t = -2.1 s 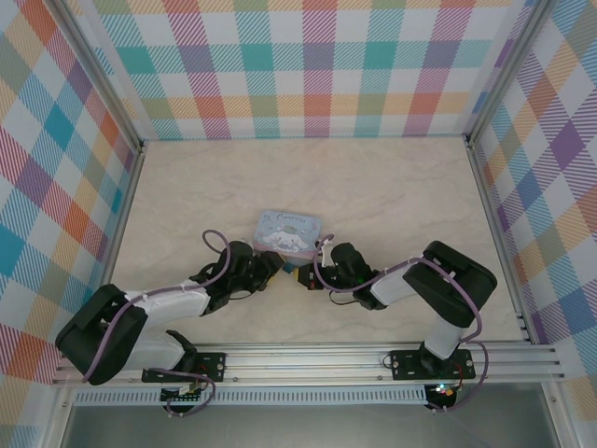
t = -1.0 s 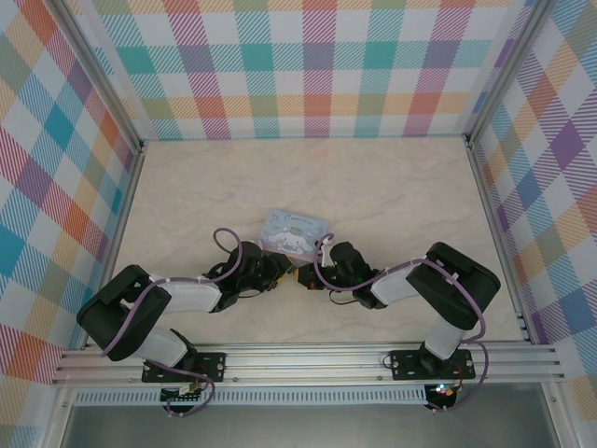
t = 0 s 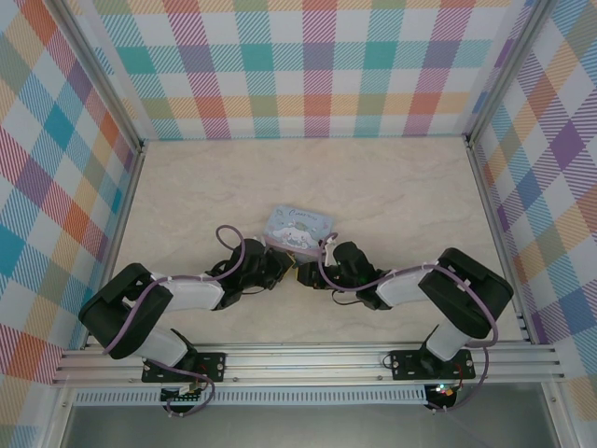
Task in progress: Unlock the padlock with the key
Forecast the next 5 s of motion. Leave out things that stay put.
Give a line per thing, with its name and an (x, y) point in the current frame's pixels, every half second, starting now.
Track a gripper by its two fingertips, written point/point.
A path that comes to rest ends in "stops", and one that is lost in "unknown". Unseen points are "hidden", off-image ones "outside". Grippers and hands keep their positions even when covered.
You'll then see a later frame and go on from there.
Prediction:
robot's right gripper: (295, 273)/(301, 273) (305, 262)/(330, 254) (315, 254)/(342, 234) (309, 278)/(325, 253) (300, 283)/(310, 263) (298, 278)/(308, 262) (298, 270)/(306, 259) (297, 265)/(301, 259) (299, 263)/(300, 262) stops

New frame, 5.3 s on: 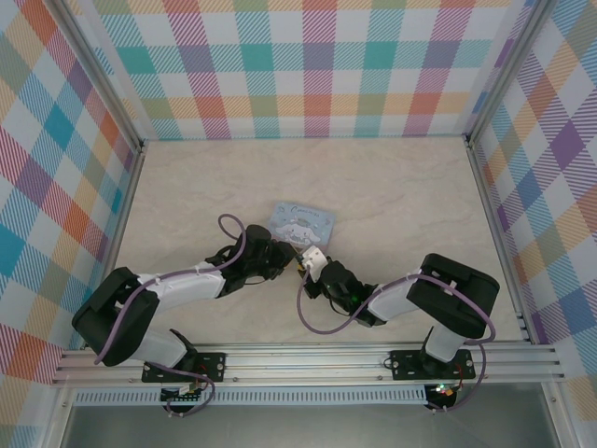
small blue padlock: (299, 256) (302, 253) (305, 252) (309, 253) (311, 253) (315, 254) (317, 257) (314, 261) stops
small silver key: hidden hidden hidden hidden (318, 259) (322, 261) (320, 265) (314, 270) stops
robot's left gripper: (292, 257)/(295, 253) (268, 250)/(283, 236) (258, 230)/(280, 217) (266, 230)/(283, 221) (258, 242)/(274, 233) (260, 250)/(275, 240) (261, 251)/(277, 241) (266, 254)/(281, 244) stops
robot's right gripper: (302, 263)/(302, 263) (307, 262)/(308, 261) (310, 262)/(311, 261) (313, 259)/(314, 259) (317, 259)/(318, 259) (322, 261)/(322, 261) (325, 267)/(333, 266) (319, 264)/(331, 260) (310, 256)/(323, 254) stops

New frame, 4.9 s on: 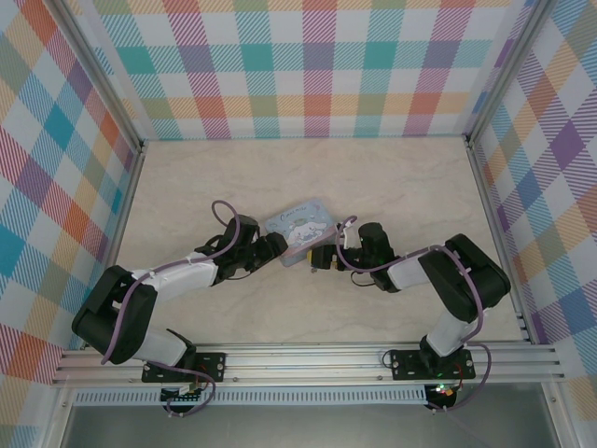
light blue cartoon tin box: (301, 232) (301, 232) (301, 232) (301, 232) (301, 232) (301, 232) (301, 232) (300, 232) (299, 230) (298, 227) (298, 220)
small blue padlock: (313, 261) (313, 261) (313, 261) (312, 262) (312, 262) (312, 262) (313, 260) (317, 257) (323, 255) (334, 254) (347, 266)
small silver key: (313, 271) (313, 271) (313, 271) (312, 271) (308, 271) (308, 271) (310, 268) (313, 265) (319, 263) (331, 263) (345, 276)
robot's left gripper: (268, 257)/(284, 246) (267, 257)/(284, 246) (267, 257)/(284, 246) (267, 257)/(284, 246) (267, 257)/(284, 246) (267, 257)/(284, 246) (267, 257)/(284, 246) (267, 257)/(284, 246) (265, 257)/(283, 246) (258, 251)/(275, 240) (255, 233)/(273, 224)
robot's right gripper: (309, 254)/(322, 254) (308, 254)/(319, 254) (308, 255)/(316, 255) (310, 255)/(315, 255) (313, 256)/(314, 256) (314, 255)/(314, 255) (318, 253)/(318, 253) (321, 248)/(322, 248) (327, 248)/(328, 248) (337, 247)/(338, 247) (352, 262)/(352, 262)

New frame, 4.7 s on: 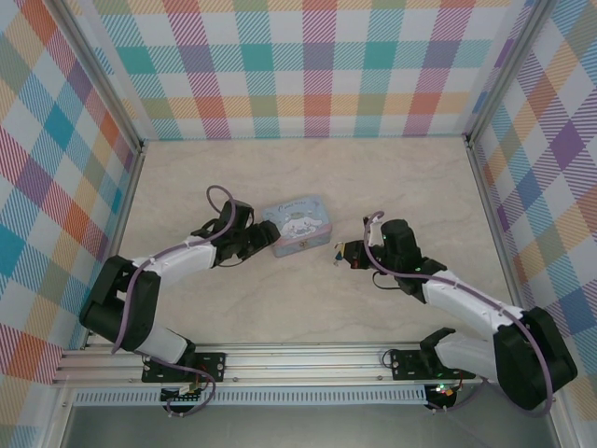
small blue padlock: (339, 254) (352, 274) (340, 282) (336, 281) (331, 279) stops
small silver key: (336, 263) (350, 285) (340, 293) (337, 291) (333, 289) stops
robot's left gripper: (257, 245)/(274, 235) (254, 228)/(273, 218) (230, 204)/(255, 195) (204, 222)/(233, 213) (201, 226)/(230, 218) (198, 226)/(228, 218) (176, 222)/(211, 212) (160, 227)/(196, 214) (161, 230)/(198, 219) (163, 231)/(199, 220) (166, 231)/(203, 221)
robot's right gripper: (343, 248)/(343, 248) (354, 268)/(354, 268) (342, 275)/(343, 275) (334, 277)/(334, 277) (326, 273)/(327, 273) (322, 270)/(330, 270) (340, 229)/(362, 227) (377, 230)/(411, 227) (396, 237)/(430, 237) (387, 231)/(419, 228) (380, 224)/(412, 216)

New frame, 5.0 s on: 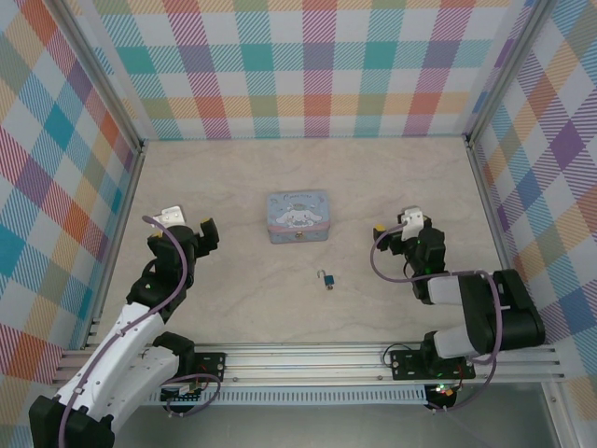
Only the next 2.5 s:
robot's left gripper: (166, 231)/(203, 221) (168, 232)/(204, 224) (171, 231)/(206, 225) (189, 229)/(223, 228) (187, 217)/(219, 215) (190, 220)/(221, 218)
robot's right gripper: (380, 224)/(412, 217) (395, 208)/(426, 207) (394, 211)/(425, 210) stops

